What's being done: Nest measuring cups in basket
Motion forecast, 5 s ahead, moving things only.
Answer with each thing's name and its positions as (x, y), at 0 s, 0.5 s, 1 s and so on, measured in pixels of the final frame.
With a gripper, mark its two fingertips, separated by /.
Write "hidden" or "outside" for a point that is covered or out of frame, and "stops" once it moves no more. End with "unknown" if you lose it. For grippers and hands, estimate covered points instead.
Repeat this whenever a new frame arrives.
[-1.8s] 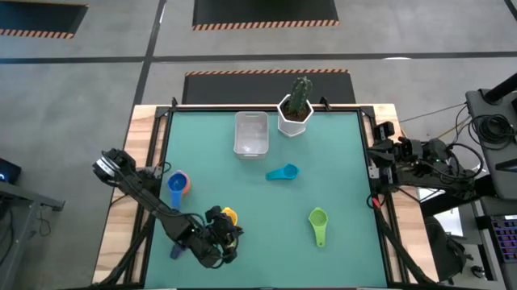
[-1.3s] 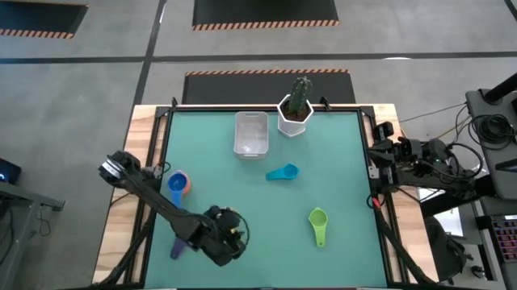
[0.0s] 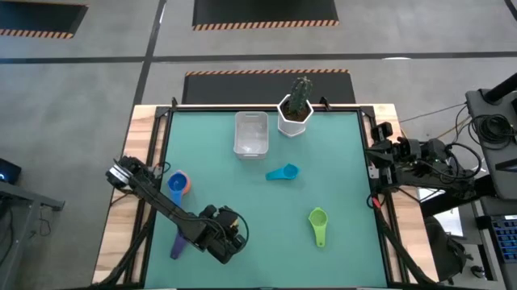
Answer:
yellow measuring cup: hidden (228, 222) (220, 210) (192, 192) (180, 188) stops
robot's left gripper: (234, 222)/(237, 225) (236, 224)/(237, 225) (227, 215)/(227, 216) (202, 192)/(203, 192) (184, 185)/(185, 185) (183, 187)/(183, 187) (182, 186)/(183, 187) (181, 185)/(184, 187) (187, 185)/(192, 189) (216, 198)/(219, 203) (220, 208)/(223, 213)

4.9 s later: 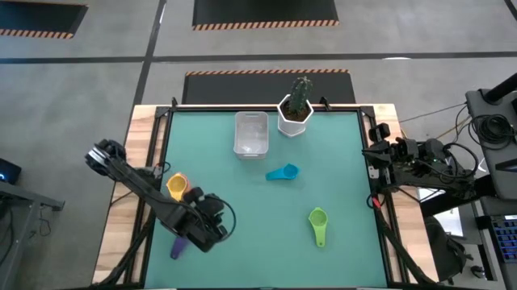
robot's left gripper: (219, 207)/(223, 212) (220, 208)/(223, 213) (221, 208)/(224, 213) (221, 208)/(224, 213) (227, 211)/(228, 215) (248, 217)/(248, 218) (251, 215)/(251, 215) (251, 213)/(252, 214) (252, 211)/(252, 211) stops
robot's right gripper: (353, 153)/(352, 152) (353, 153)/(352, 152) (353, 153)/(352, 152) (353, 153)/(352, 152) (353, 153)/(352, 152) (353, 153)/(352, 152) (352, 153)/(352, 153) (330, 163)/(330, 162) (325, 185)/(325, 184) (329, 198)/(329, 197) (327, 211)/(327, 210)

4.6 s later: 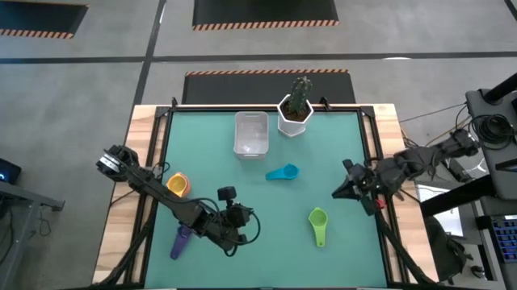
green measuring cup: (318, 224) (318, 224) (318, 224) (318, 224) (318, 224) (318, 224) (317, 224) (314, 224) (288, 210) (268, 191) (259, 187)
robot's left gripper: (253, 209)/(253, 210) (253, 209)/(253, 210) (253, 209)/(253, 210) (253, 209)/(253, 209) (253, 206)/(253, 206) (256, 205)/(256, 206) (251, 202)/(251, 203) (239, 204)/(239, 205) (227, 191)/(227, 191) (229, 194)/(229, 194) (232, 195)/(232, 196)
robot's right gripper: (329, 200)/(328, 200) (328, 211)/(328, 211) (327, 213)/(327, 212) (330, 215)/(330, 215) (328, 213)/(328, 212) (324, 219)/(328, 210) (320, 219)/(322, 214) (315, 216)/(315, 216) (285, 201)/(285, 201) (263, 176)/(263, 176) (258, 176)/(258, 176)

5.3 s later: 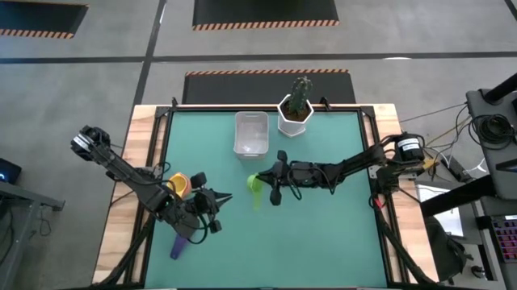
green measuring cup: (255, 188) (249, 184) (237, 185) (225, 185) (214, 184) (204, 180) (200, 176) (225, 182) (234, 185) (236, 183) (238, 179)
robot's left gripper: (232, 195)/(232, 196) (232, 194)/(232, 194) (229, 192)/(229, 192) (208, 179)/(209, 180) (195, 178)/(195, 179) (189, 168)/(189, 168) (193, 176)/(194, 176) (197, 179)/(197, 180) (206, 192)/(207, 193) (221, 190)/(227, 197) (228, 177)/(234, 183)
robot's right gripper: (253, 175)/(253, 175) (248, 173)/(248, 173) (245, 174)/(245, 174) (228, 172)/(228, 172) (209, 175)/(209, 175) (191, 172)/(191, 172) (201, 161)/(201, 161) (228, 169)/(228, 168) (237, 174)/(237, 174) (238, 172)/(238, 172) (240, 167)/(240, 167)

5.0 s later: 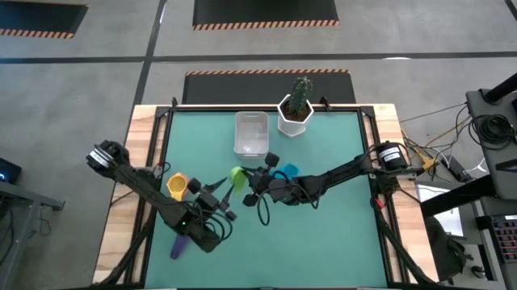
green measuring cup: (238, 179) (239, 177) (240, 177) (238, 177) (217, 182) (193, 184) (179, 183) (179, 185) (179, 187) stops
robot's left gripper: (228, 177)/(234, 183) (232, 175)/(234, 177) (234, 175)/(234, 175) (233, 175)/(233, 175) (213, 174)/(213, 174) (182, 174)/(182, 174) (173, 176)/(173, 176) (173, 178)/(173, 178) (172, 179)/(173, 180) (196, 191)/(197, 192) (188, 204)/(188, 204)
robot's right gripper: (240, 167)/(240, 167) (241, 167)/(241, 167) (239, 169)/(241, 166) (239, 173)/(244, 164) (251, 164)/(257, 154) (269, 167)/(273, 157) (273, 168)/(277, 158) stops

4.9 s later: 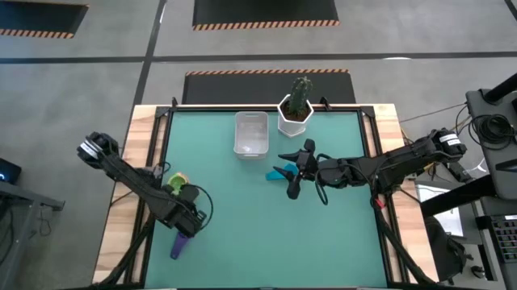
robot's left gripper: (189, 204)/(189, 204) (185, 203)/(185, 203) (183, 204)/(183, 204) (187, 208)/(187, 208) (228, 199)/(228, 199) (261, 189)/(261, 189) (280, 178)/(280, 179) (280, 168)/(282, 178) stops
robot's right gripper: (273, 166)/(277, 156) (273, 166)/(277, 156) (273, 166)/(277, 156) (273, 166)/(277, 156) (281, 164)/(285, 153) (294, 170)/(296, 161) (302, 167)/(303, 159) stops

